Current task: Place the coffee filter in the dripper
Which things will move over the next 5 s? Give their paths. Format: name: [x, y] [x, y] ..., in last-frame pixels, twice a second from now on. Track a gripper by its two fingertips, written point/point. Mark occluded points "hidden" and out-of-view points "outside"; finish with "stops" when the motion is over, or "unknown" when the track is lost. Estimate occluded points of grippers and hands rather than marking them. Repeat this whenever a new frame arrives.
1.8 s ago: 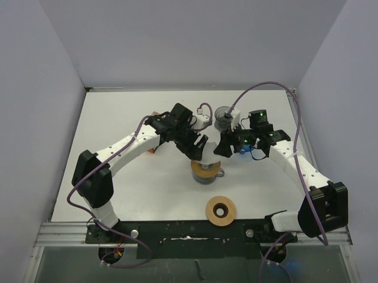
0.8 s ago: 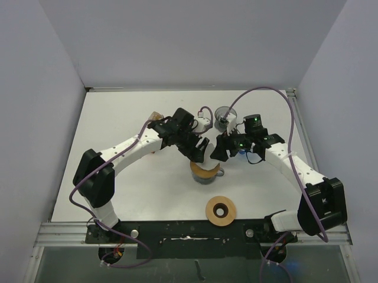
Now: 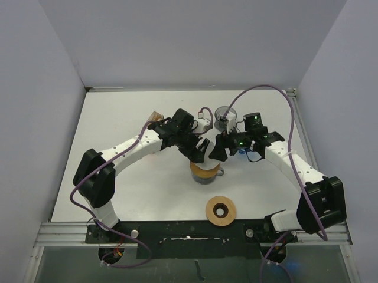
robot's left gripper: [194, 152]/[202, 160] [194, 151]/[202, 160] [193, 149]/[202, 158] [194, 146]/[202, 155] [192, 142]/[199, 152] [179, 128]/[188, 138] [156, 114]/[168, 123] [141, 114]/[157, 125] [137, 117]/[152, 128] stops
robot's right gripper: [210, 155]/[218, 147] [211, 154]/[219, 145] [212, 153]/[219, 144] [213, 151]/[220, 142] [222, 143]/[230, 133] [238, 134]/[248, 125] [253, 130]/[267, 122] [258, 140]/[271, 129] [238, 139]/[249, 129] [233, 119]/[244, 115] [232, 116]/[239, 114]

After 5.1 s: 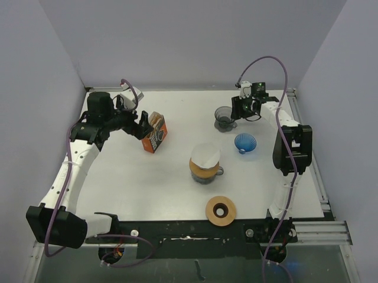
grey glass cup: [225, 119] [225, 119] [224, 123] [225, 128] [225, 131] [225, 134] stops
robot's right gripper: [232, 116]/[238, 115] [232, 118]/[236, 117] [233, 120]/[234, 119] [234, 124]/[235, 124] [234, 129]/[235, 129] [235, 132]/[235, 131] [234, 129]/[235, 128] [235, 126]/[238, 124] [244, 128]/[252, 125] [248, 142]/[256, 140] [252, 141]/[253, 141]

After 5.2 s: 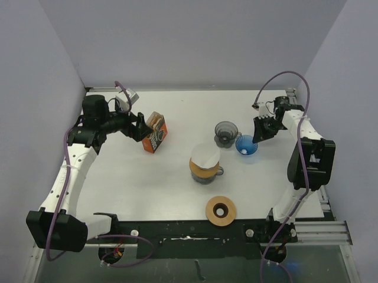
grey glass cup: [226, 134] [226, 134] [226, 134] [226, 134] [226, 134] [226, 134] [226, 134] [226, 134] [226, 134] [227, 138] [229, 142]
blue ribbed dripper cone: [246, 145] [255, 147] [263, 148] [267, 149] stops
robot's right gripper: [255, 142]/[255, 142] [274, 146]/[274, 146] [273, 149]/[276, 148] [275, 140]/[284, 139] [267, 129]/[279, 125] [248, 123]/[258, 118] [236, 122]/[244, 118] [233, 126]/[237, 124] [234, 127]/[236, 126] [234, 129]/[235, 129] [238, 136]/[238, 136]

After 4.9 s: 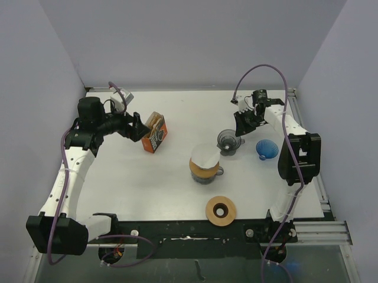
wooden ring holder: [220, 210] [220, 210] [220, 210] [220, 210] [220, 210] [220, 210] [220, 210] [220, 210] [223, 208] [234, 194] [242, 166]
robot's left gripper: [136, 119]/[149, 128] [136, 119]/[150, 129] [136, 120]/[149, 129] [134, 119]/[148, 128] [131, 124]/[146, 132] [124, 125]/[140, 133] [124, 124]/[140, 132] [125, 125]/[140, 133] [124, 125]/[140, 133] [122, 122]/[137, 130] [121, 120]/[137, 127]
robot's right gripper: [237, 135]/[237, 135] [239, 138]/[241, 137] [240, 135]/[247, 131] [240, 161]/[246, 150] [227, 198]/[226, 184] [222, 205]/[219, 190] [219, 209]/[215, 195] [218, 207]/[215, 198] [217, 204]/[215, 197] [235, 187]/[235, 179] [242, 159]/[244, 152]

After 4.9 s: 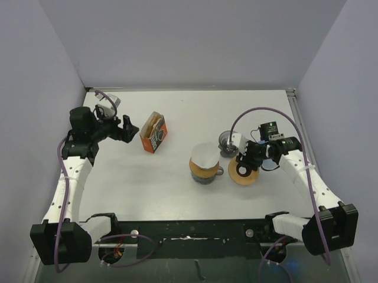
wooden ring holder: [243, 170] [233, 141] stops
robot's left gripper: [121, 121]/[138, 128] [131, 122]/[147, 131] [134, 123]/[149, 133] [135, 124]/[150, 133] [135, 124]/[150, 134] [135, 124]/[150, 134] [135, 125]/[149, 135] [137, 125]/[150, 133] [142, 124]/[154, 133] [144, 124]/[156, 133] [148, 123]/[159, 133]
robot's right gripper: [243, 164]/[244, 157] [235, 136]/[239, 130] [233, 135]/[238, 130] [234, 135]/[238, 130] [233, 136]/[237, 131] [232, 137]/[239, 130] [239, 128]/[248, 120] [254, 132]/[265, 126] [273, 141]/[283, 138] [272, 149]/[276, 148] [273, 149]/[274, 149]

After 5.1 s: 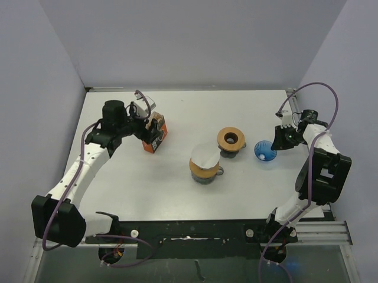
blue ribbed dripper cone: [265, 151] [265, 135] [240, 123] [234, 130] [233, 133] stops
robot's left gripper: [149, 121]/[161, 131] [166, 105]/[177, 116] [185, 102]/[197, 111] [194, 100]/[206, 108] [206, 106]/[216, 113] [216, 117]/[224, 122] [224, 121]/[229, 124] [225, 125]/[229, 127] stops
robot's right gripper: [273, 148]/[273, 148] [272, 132]/[272, 132] [247, 118]/[247, 118] [238, 125]/[238, 125] [239, 128]/[240, 128] [241, 129]/[241, 129] [242, 129]/[242, 129] [241, 130]/[242, 130] [240, 130]/[241, 130] stops

